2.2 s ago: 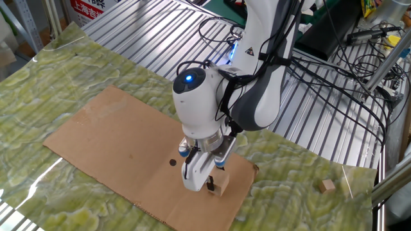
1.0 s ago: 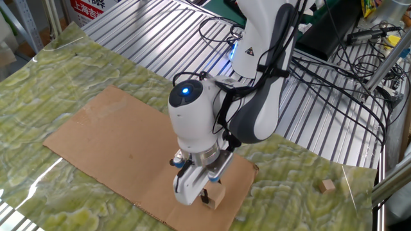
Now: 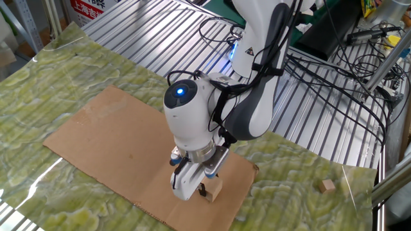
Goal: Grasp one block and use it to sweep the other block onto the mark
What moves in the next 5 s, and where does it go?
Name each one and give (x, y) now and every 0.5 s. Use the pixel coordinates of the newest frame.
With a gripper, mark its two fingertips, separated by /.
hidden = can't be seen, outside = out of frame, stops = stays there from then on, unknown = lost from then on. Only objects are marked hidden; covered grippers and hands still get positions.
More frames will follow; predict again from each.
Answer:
large wooden block: (211, 188) (203, 184) (198, 181) (197, 181) (205, 186) (201, 185) (194, 180) (190, 178) (187, 175) (184, 173) (179, 171)
gripper: (214, 180)/(205, 193) (204, 176)/(195, 189) (200, 173)/(192, 187) (198, 172)/(191, 186) (209, 179)/(202, 193) (199, 175)/(191, 188) (194, 171)/(186, 185) (191, 169)/(184, 183) (187, 166)/(180, 180) (185, 164)/(178, 178) (181, 162)/(173, 176)

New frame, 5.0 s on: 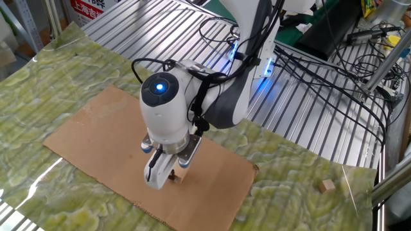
large wooden block: (179, 171) (179, 171) (181, 174) (182, 174) (185, 173) (189, 168) (188, 162) (185, 159) (180, 157) (169, 158) (158, 160)
gripper: (181, 162)/(173, 176) (182, 163)/(174, 177) (185, 166)/(176, 179) (181, 165)/(172, 179) (187, 166)/(178, 180) (191, 159)/(185, 174) (189, 154)/(186, 169) (183, 150)/(184, 165) (175, 146)/(179, 161) (160, 142)/(167, 155) (148, 141)/(158, 153)

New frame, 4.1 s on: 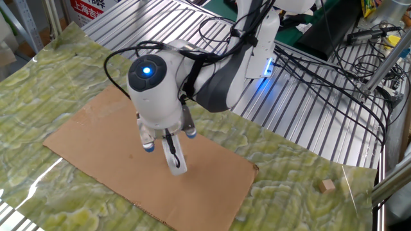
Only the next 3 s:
large wooden block: (179, 157) (167, 159) (156, 161) (145, 163) (133, 165) (130, 166) (129, 167)
gripper: (175, 146)/(179, 161) (160, 142)/(167, 155) (148, 141)/(158, 153) (136, 145)/(148, 155) (125, 155)/(139, 162) (121, 159)/(136, 166) (121, 159)/(136, 166)

